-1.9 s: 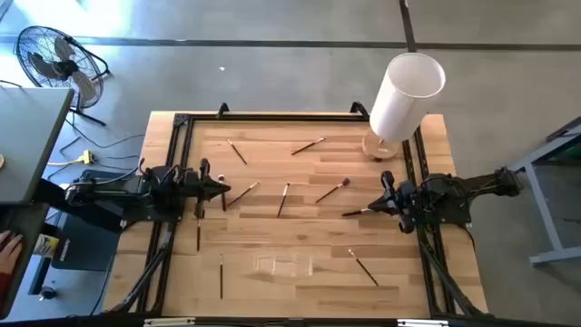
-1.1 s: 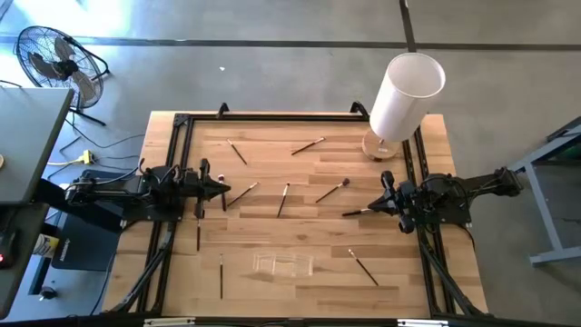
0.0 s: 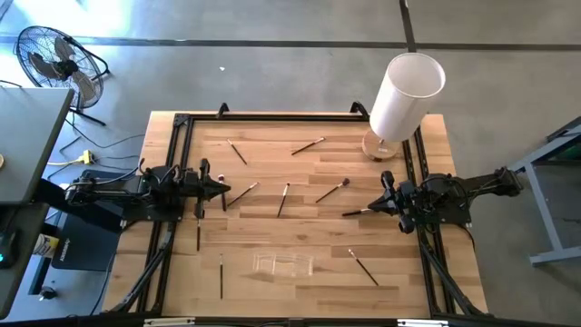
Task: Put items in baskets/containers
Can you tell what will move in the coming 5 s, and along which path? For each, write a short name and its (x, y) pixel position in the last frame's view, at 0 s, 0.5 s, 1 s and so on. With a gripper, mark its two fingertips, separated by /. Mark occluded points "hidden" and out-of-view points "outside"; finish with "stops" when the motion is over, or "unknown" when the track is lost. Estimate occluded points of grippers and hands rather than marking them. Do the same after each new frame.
robot's left gripper: (231, 190)/(231, 190) (231, 190)/(231, 190) (231, 190)/(231, 190) (231, 192)/(231, 192) (232, 178)/(232, 178) (226, 151)/(226, 151) (229, 139)/(232, 139) (235, 131)/(241, 130) (230, 133)/(236, 132) (224, 136)/(230, 134) (225, 139)/(230, 136)

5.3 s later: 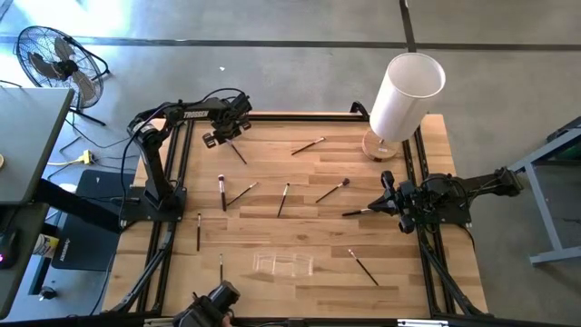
thin black makeup brush: (237, 152) (237, 152) (237, 152) (237, 152) (238, 152) (237, 152) (237, 152) (237, 152) (237, 152) (238, 152) (254, 155)
robot's left gripper: (224, 138)/(229, 136) (224, 138)/(229, 135) (223, 138)/(229, 135) (225, 139)/(230, 136) (228, 140)/(233, 137) (226, 139)/(232, 136) (225, 137)/(231, 135) (225, 138)/(230, 135) (224, 137)/(230, 134) (230, 137)/(230, 137) (253, 139)/(253, 139)

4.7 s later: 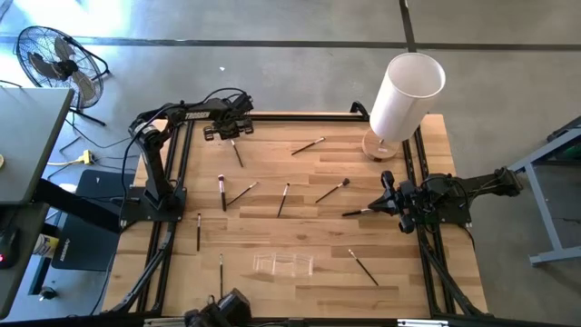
thin black makeup brush: (237, 153) (266, 156) (294, 165) (321, 194) (302, 236) (280, 256) (276, 257) (271, 258) stops
robot's left gripper: (235, 140)/(235, 140) (267, 137)/(267, 137) (302, 139)/(302, 139) (345, 185)/(345, 185) (314, 240)/(314, 240) (270, 256)/(270, 256) (274, 250)/(274, 251) (276, 246)/(276, 253) (281, 204)/(283, 209) (266, 178)/(266, 178) (240, 186)/(241, 186)

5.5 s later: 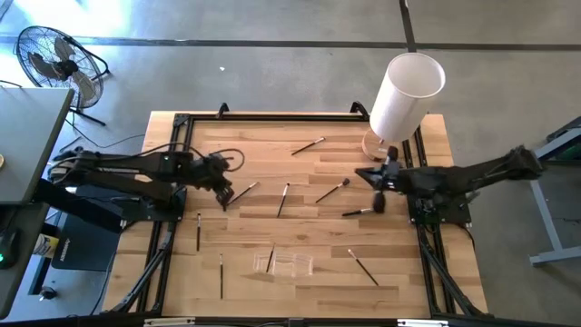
thick black makeup brush: (360, 212) (360, 212) (360, 211) (360, 210) (359, 208) (358, 207) (353, 211) (340, 219) (327, 228) (309, 248) (305, 257)
robot's right gripper: (353, 171)/(353, 171) (351, 180)/(351, 180) (371, 212)/(377, 214) (372, 208)/(378, 212) (365, 198)/(370, 202) (364, 190)/(371, 192) (362, 191)/(369, 192) (359, 193)/(359, 193) (338, 195)/(338, 195) (306, 244)/(306, 244) (302, 256)/(302, 253)

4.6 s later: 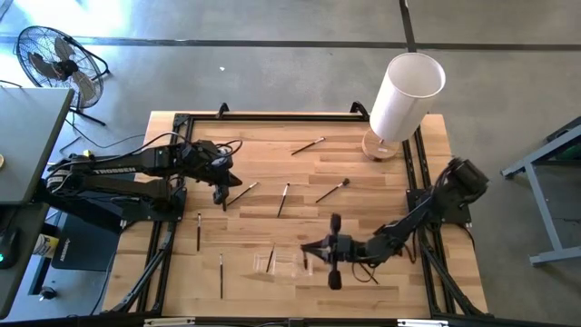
robot's left gripper: (242, 183)/(242, 183) (242, 184)/(242, 184) (242, 183)/(242, 183) (249, 180)/(249, 180) (256, 176)/(259, 181) (253, 176)/(256, 181) (255, 178)/(257, 184) (259, 178)/(262, 184) (258, 181)/(261, 187) (259, 183)/(259, 183) (263, 180)/(263, 180)
robot's right gripper: (303, 250)/(303, 250) (302, 257)/(302, 252) (312, 242)/(314, 232) (348, 220)/(348, 220) (352, 221)/(352, 221) (349, 216)/(349, 216) (345, 213)/(345, 213) (341, 211)/(342, 211) stops

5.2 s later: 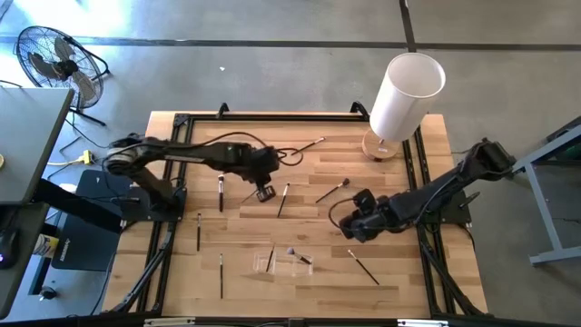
slim pale-tipped makeup brush: (254, 192) (283, 205) (287, 237) (288, 257) (287, 261) (286, 264) stops
robot's left gripper: (271, 179)/(271, 179) (291, 198)/(291, 198) (293, 238)/(293, 238) (299, 249)/(299, 249) (295, 250)/(295, 250) (295, 246)/(296, 252) (274, 205)/(274, 207) (249, 188)/(249, 188) (236, 176)/(236, 176) stops
robot's right gripper: (353, 216)/(353, 216) (362, 235)/(362, 235) (359, 238)/(359, 238) (358, 241)/(358, 241) (358, 242)/(358, 242) (356, 240)/(356, 240) (351, 233)/(351, 233) (326, 200)/(326, 200) (336, 189)/(337, 189) (342, 184)/(350, 188) (345, 181)/(351, 185)

